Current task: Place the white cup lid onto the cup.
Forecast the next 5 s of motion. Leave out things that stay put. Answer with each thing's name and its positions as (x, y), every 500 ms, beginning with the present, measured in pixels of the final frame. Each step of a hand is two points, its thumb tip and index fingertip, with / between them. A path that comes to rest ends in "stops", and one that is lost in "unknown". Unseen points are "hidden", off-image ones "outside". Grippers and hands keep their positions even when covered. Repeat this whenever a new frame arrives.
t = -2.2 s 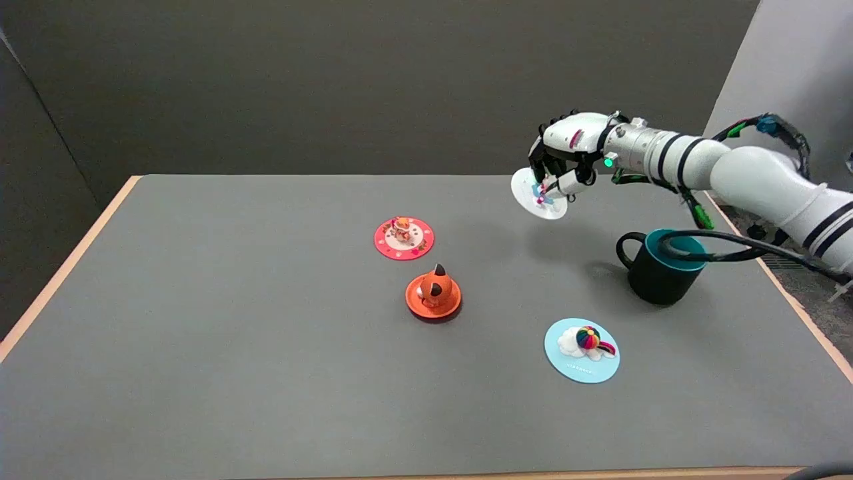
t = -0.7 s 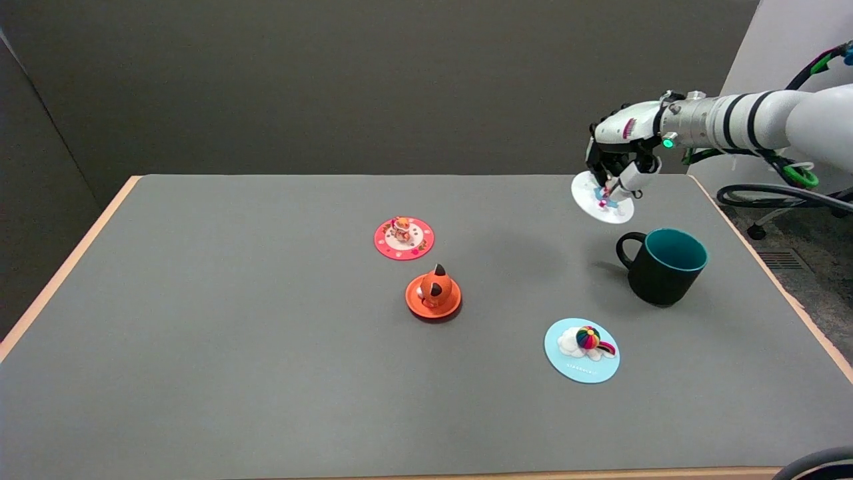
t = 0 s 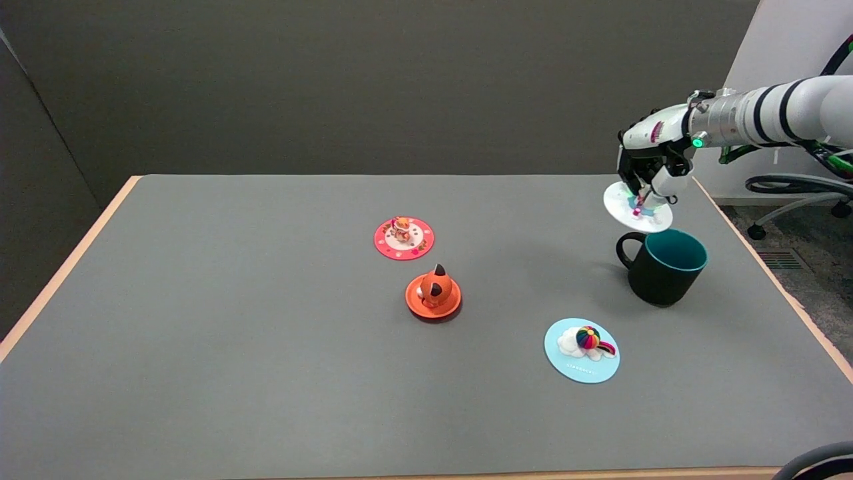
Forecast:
white cup lid with figurine: (638, 207) (652, 213) (665, 219) (675, 222) (684, 229) (688, 244) (688, 246) (686, 245) (683, 244) (677, 245) (674, 246)
five-fingered robot hand: (642, 199)/(636, 192) (655, 206)/(648, 198) (668, 213)/(661, 204) (679, 216)/(673, 208) (688, 221)/(681, 215) (692, 235)/(686, 229) (693, 236)/(686, 231) (691, 235)/(684, 230) (688, 235)/(680, 230) (682, 236)/(674, 231) (680, 237)/(671, 231)

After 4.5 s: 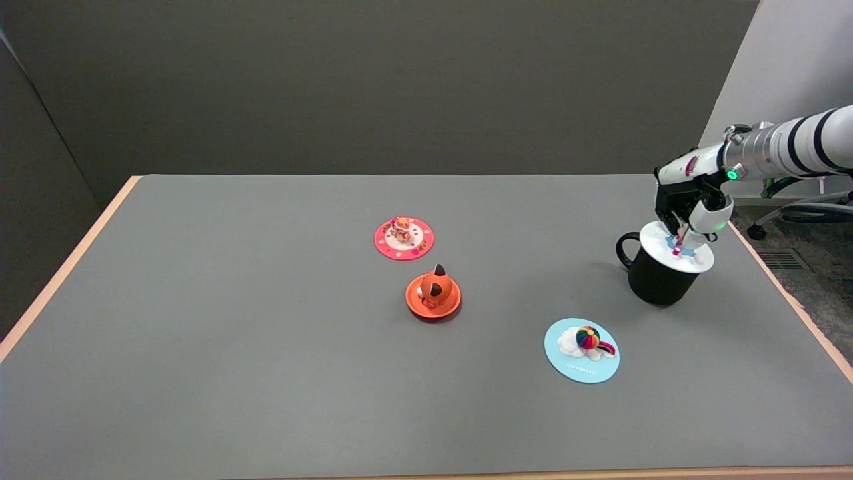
five-fingered robot hand: (682, 236)/(674, 231) (680, 237)/(671, 231) (677, 237)/(668, 231) (674, 237)/(665, 229) (670, 236)/(662, 227) (670, 235)/(662, 227) (661, 227)/(648, 202) (652, 219)/(633, 176) (644, 216)/(625, 167) (638, 219)/(627, 183) (632, 222)/(629, 198)

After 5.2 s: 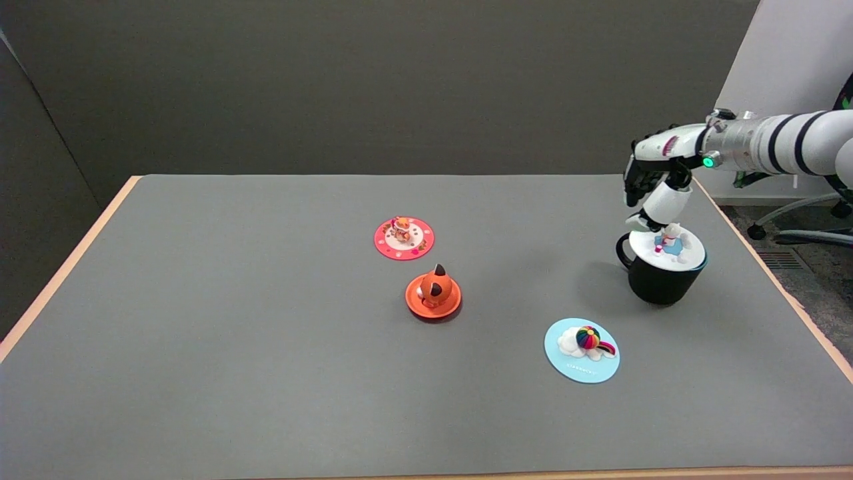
five-fingered robot hand: (629, 223)/(630, 204) (646, 232)/(649, 217) (661, 239)/(664, 229) (666, 240)/(667, 231) (669, 235)/(669, 224) (668, 231)/(669, 220) (672, 231)/(671, 221) (679, 235)/(675, 225) (683, 237)/(676, 228) stops

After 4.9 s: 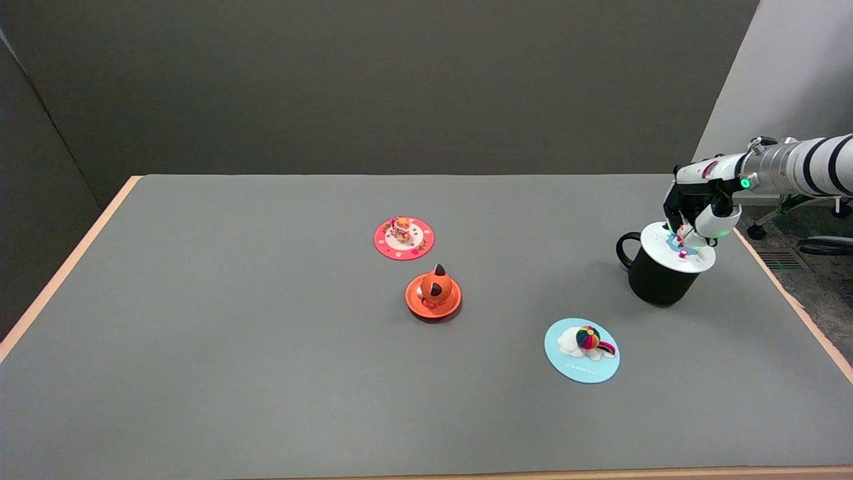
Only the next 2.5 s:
five-fingered robot hand: (685, 241)/(676, 232) (676, 241)/(670, 235) (675, 235)/(672, 226) (673, 229)/(674, 218) (660, 204)/(659, 190) (650, 187)/(648, 171)

